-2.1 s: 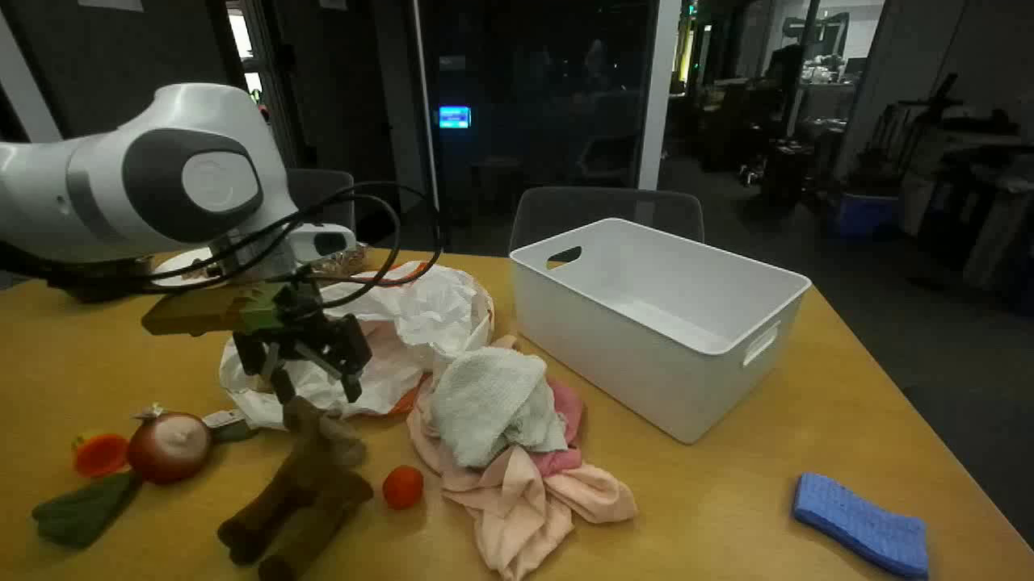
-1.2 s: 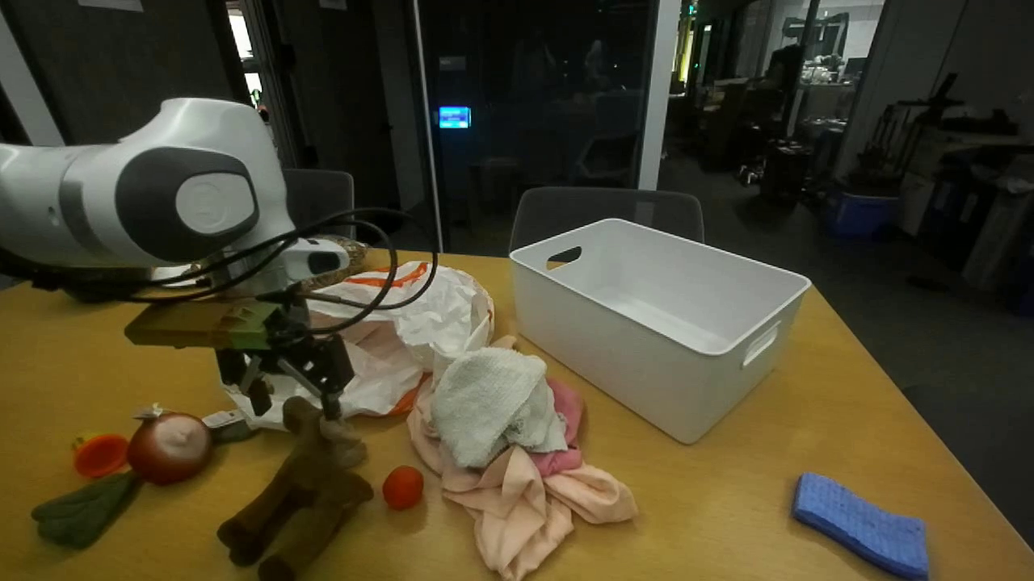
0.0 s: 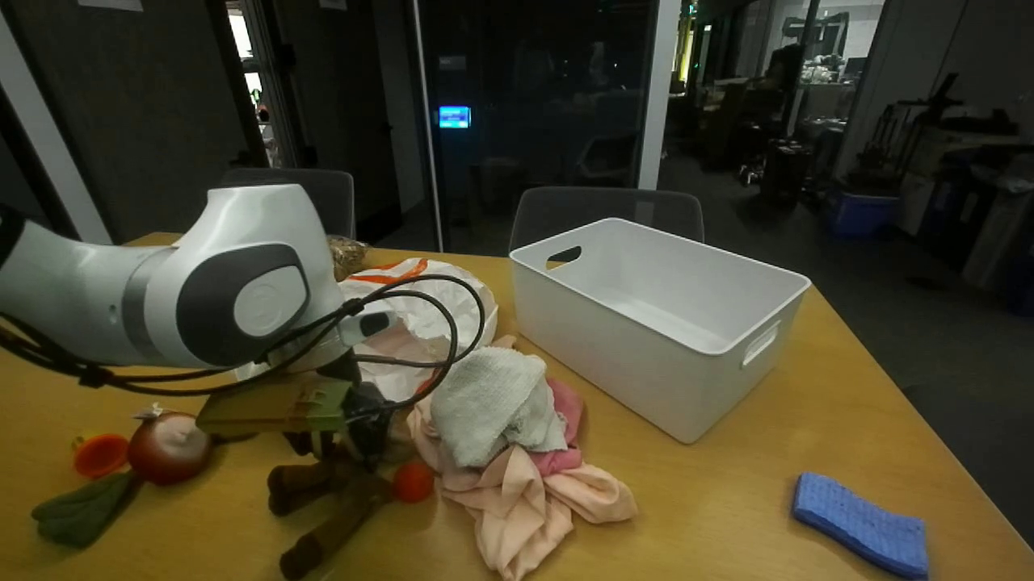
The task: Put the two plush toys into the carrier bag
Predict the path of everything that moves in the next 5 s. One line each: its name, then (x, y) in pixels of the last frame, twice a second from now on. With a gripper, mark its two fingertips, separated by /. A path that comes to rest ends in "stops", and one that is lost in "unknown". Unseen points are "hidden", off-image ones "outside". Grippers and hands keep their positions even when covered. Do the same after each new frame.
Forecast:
brown plush moose: (336, 487) (322, 448) (308, 408) (326, 388) (354, 374) (340, 368) (338, 350) (356, 344) (370, 344) stops
gripper: (370, 473)/(342, 474) (350, 440)/(340, 441) (316, 397)/(306, 402) (337, 340)/(328, 347) (369, 368)/(360, 374) (355, 360)/(347, 366) (348, 343)/(340, 349) (364, 333)/(357, 339) (382, 334)/(363, 349) (360, 304)/(313, 332) (298, 322)/(236, 341)

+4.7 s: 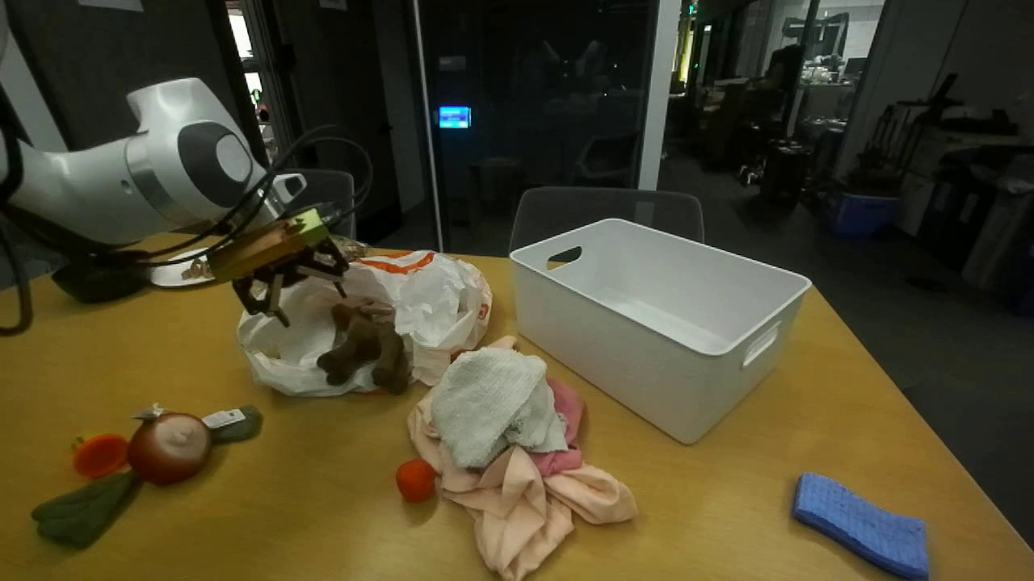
brown plush moose: (365, 347) (365, 347) (365, 347) (365, 347) (365, 347) (365, 347) (365, 347) (365, 347) (371, 344) (378, 339) (385, 335)
red plush vegetable with green leaves: (145, 462) (145, 462) (145, 462) (123, 477) (123, 481) (145, 445) (192, 389) (264, 353) (294, 342) (315, 338) (334, 333)
white and orange carrier bag: (368, 323) (368, 323) (368, 323) (368, 323) (368, 323) (368, 323) (368, 323) (368, 323) (376, 320) (385, 316) (393, 313)
gripper: (340, 297)/(288, 323) (258, 352)/(187, 368) (238, 380)/(162, 393) (192, 451)/(105, 460) (189, 477)/(136, 485) (188, 431)/(168, 436) (221, 357)/(206, 367) (282, 310)/(273, 320) (321, 302)/(314, 312) (343, 327)/(337, 336) (358, 312)/(354, 321)

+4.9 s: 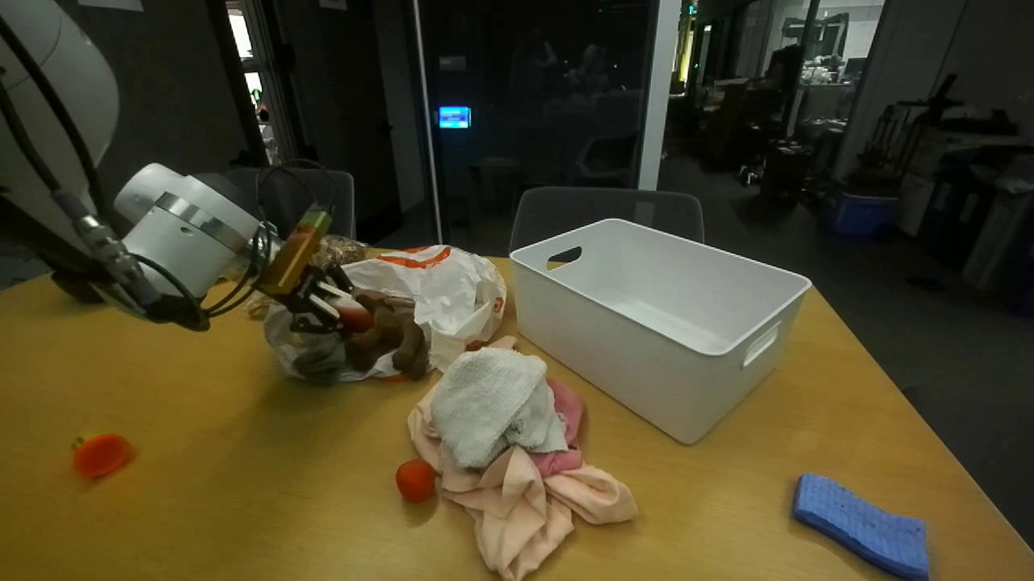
brown plush moose: (385, 336) (387, 332) (388, 331) (388, 331) (388, 331) (388, 331) (388, 331) (387, 331) (374, 338) (351, 353) (330, 365)
red plush vegetable with green leaves: (333, 334) (340, 327) (341, 326) (341, 326) (341, 326) (341, 326) (341, 326) (341, 327) (326, 341) (299, 365) (273, 385)
white and orange carrier bag: (393, 313) (399, 309) (401, 308) (401, 308) (401, 308) (401, 308) (401, 308) (401, 308) (383, 316) (350, 331) (320, 344)
gripper: (359, 318)/(355, 327) (358, 296)/(355, 305) (364, 285)/(354, 316) (339, 266)/(322, 310) (296, 301)/(257, 340) (311, 312)/(266, 346) (310, 335)/(262, 364) (300, 344)/(275, 360) (292, 363)/(292, 363) (257, 390)/(253, 390) (212, 421)/(208, 420)

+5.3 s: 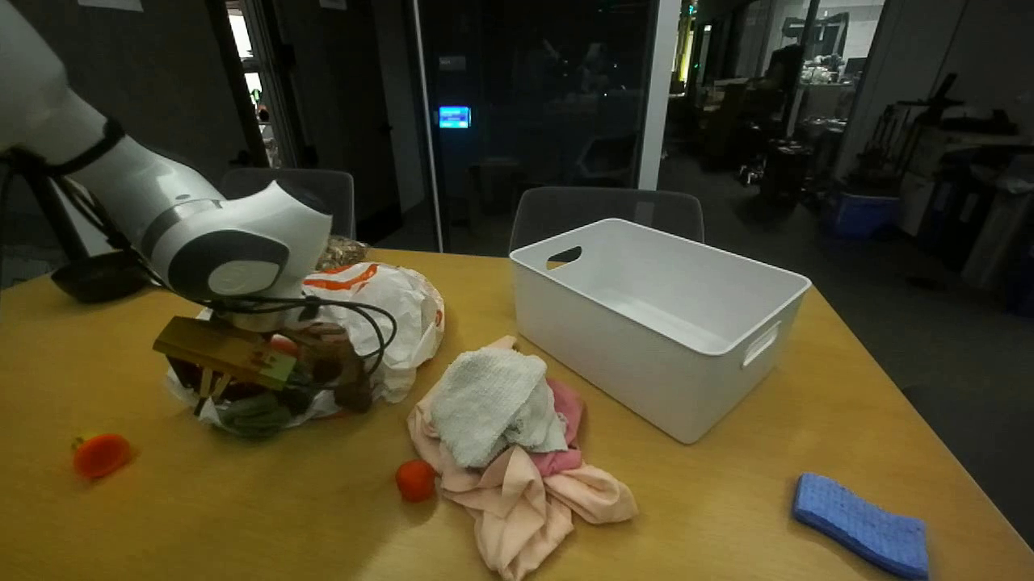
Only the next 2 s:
brown plush moose: (323, 368) (299, 374) (268, 368) (230, 378) (210, 392)
red plush vegetable with green leaves: (267, 382) (243, 366) (229, 348) (209, 356) (197, 373)
white and orange carrier bag: (315, 345) (301, 346) (275, 343) (243, 346) (231, 357)
gripper: (203, 415)/(200, 414) (177, 375)/(173, 375) (164, 320)/(161, 320) (119, 261)/(116, 262) (155, 321)/(150, 323)

